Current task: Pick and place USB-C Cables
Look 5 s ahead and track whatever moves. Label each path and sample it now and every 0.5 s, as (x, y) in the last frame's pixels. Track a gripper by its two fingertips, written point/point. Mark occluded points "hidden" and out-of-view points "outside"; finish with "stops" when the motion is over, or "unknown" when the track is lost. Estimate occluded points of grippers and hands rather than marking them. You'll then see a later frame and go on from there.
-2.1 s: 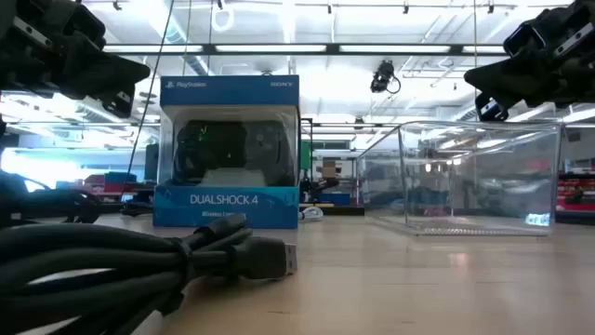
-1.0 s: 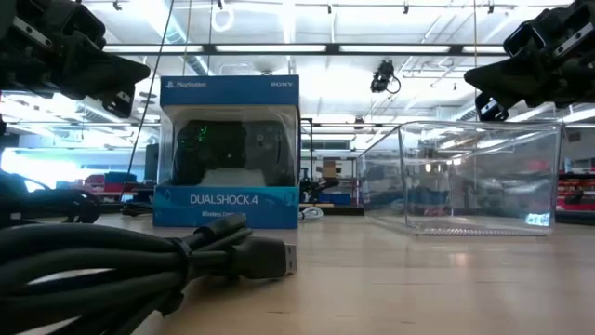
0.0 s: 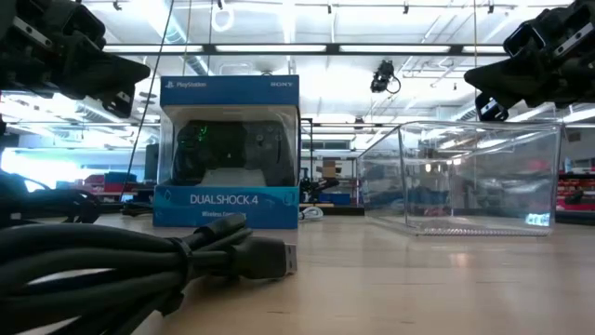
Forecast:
robot's left gripper: (148, 73)/(148, 73) (148, 73)/(148, 73) (149, 65)/(149, 65) (158, 55)/(158, 55) (165, 13)/(162, 7) (202, 14)/(207, 10) (228, 75)/(232, 72) (236, 62)/(237, 58) (240, 51)/(239, 48) stops
robot's right gripper: (465, 78)/(463, 80) (465, 78)/(463, 80) (465, 78)/(463, 80) (462, 58)/(461, 59) outside outside (388, 115)/(402, 118) (414, 173)/(430, 172) (417, 197)/(434, 194) (429, 211)/(447, 207) (428, 215)/(446, 211)

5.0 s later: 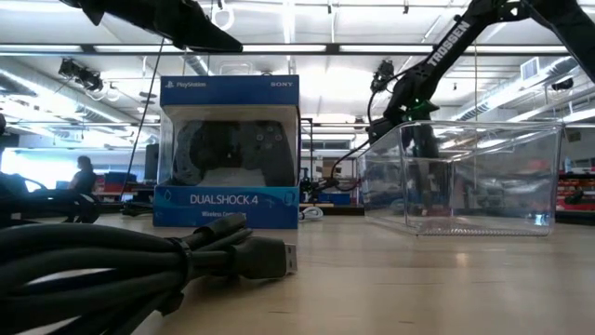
red braided cable: (436, 211) (436, 211) (430, 189) (421, 147) (416, 111) (431, 105) (445, 125) (442, 169) (448, 206) (459, 218) (459, 218)
robot's left gripper: (240, 49)/(238, 47) (240, 49)/(238, 47) (240, 49)/(238, 47) (241, 49)/(238, 47) (241, 49)/(238, 47) (240, 52)/(237, 49) (239, 52)/(238, 49) (240, 47)/(237, 44) (241, 42)/(238, 40) (240, 15)/(238, 11) (233, 9)/(231, 4)
robot's right gripper: (428, 215)/(446, 211) (430, 214)/(439, 212) (439, 212)/(441, 212) (429, 166)/(429, 166) (417, 109)/(417, 109) (435, 100)/(436, 101) (455, 126)/(455, 126) (432, 154)/(432, 154) (435, 153)/(449, 150) (422, 87)/(437, 89) outside/(554, 6)

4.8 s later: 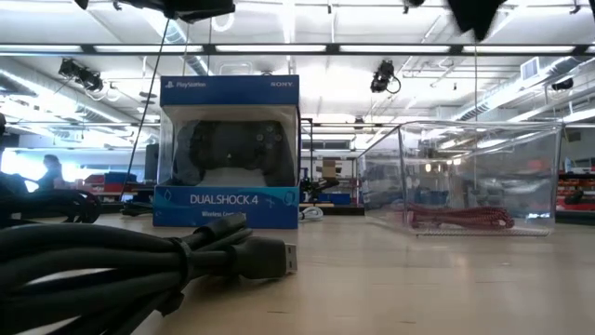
black and white braided cable: hidden hidden hidden hidden hidden hidden hidden hidden (509, 21) (461, 52) (438, 112)
robot's left gripper: (233, 8)/(231, 5) (232, 10)/(229, 4) (228, 3)/outside outside outside stops
robot's right gripper: (469, 32)/(484, 40) outside outside outside outside outside outside outside (496, 35)/(503, 40) (445, 67)/(451, 68) (428, 126)/(434, 125)

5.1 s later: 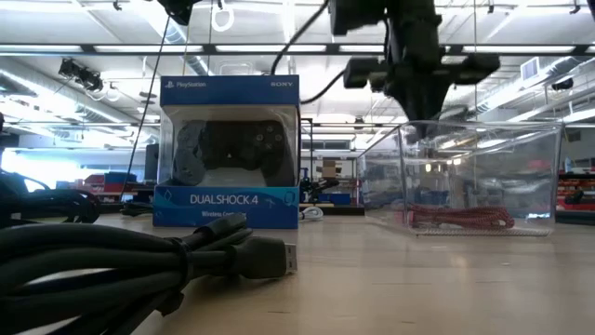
black and white braided cable: (435, 126) (431, 142) (429, 171) (426, 199) (425, 216) stops
robot's left gripper: outside outside outside outside (213, 5)/outside (199, 30)/(198, 21) (174, 83)/(181, 81) (161, 133)/(170, 133) (151, 163)/(160, 163) (148, 175)/(157, 175) (142, 201)/(152, 203)
robot's right gripper: (423, 138)/(429, 138) (416, 154)/(427, 154) (406, 152)/(428, 152) (325, 77)/(346, 89) (295, 25)/(314, 48) (297, 45)/(304, 60) (301, 54)/(305, 65) (303, 24)/(307, 36) (288, 1)/(292, 15) (282, 6)/(286, 15) (280, 5)/(283, 12)

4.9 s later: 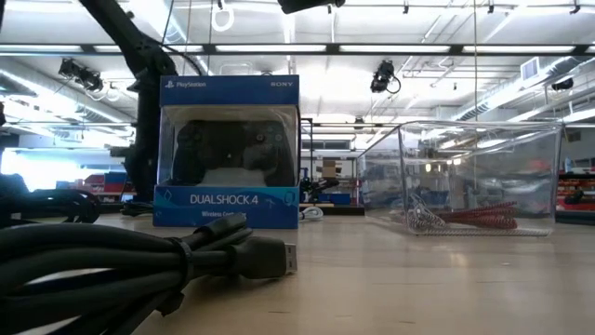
black bundled cable: (147, 208) (149, 208) (152, 193) (159, 114) (178, 46) (197, 12) (207, 5) (214, 3) (221, 2) (212, 5) (250, 18)
robot's left gripper: (142, 196)/(151, 197) (144, 211)/(151, 213) (148, 193)/(151, 194) (166, 139)/(169, 138) (205, 31)/(206, 27) outside outside outside outside outside outside
robot's right gripper: (279, 4)/(283, 12) (281, 8)/(284, 14) (285, 22)/(289, 26) (293, 41)/(297, 43) outside outside outside outside outside outside outside

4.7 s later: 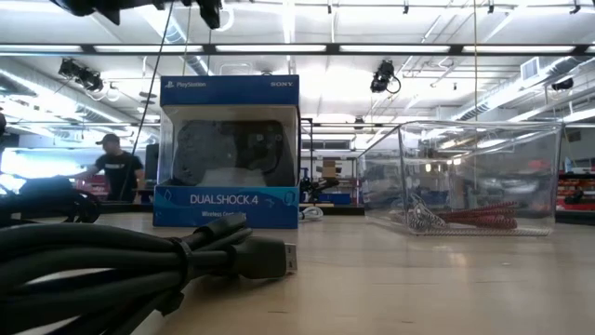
red braided cable: (465, 216) (465, 216) (465, 216) (465, 216) (465, 216) (465, 216) (466, 216) (468, 217) (471, 217) (476, 216) (481, 216)
black bundled cable: (208, 6) (278, 26) (348, 46) (413, 73) (448, 125) (431, 168) (425, 187) (426, 190) (427, 193) (428, 195) (429, 198)
robot's right gripper: outside outside outside/(289, 3) (382, 79)/(386, 82) (427, 150)/(432, 152) (402, 138)/(413, 143) (392, 101)/(403, 109) (409, 161)/(420, 165) (403, 184)/(411, 184) (393, 180)/(400, 181) (405, 197)/(411, 198)

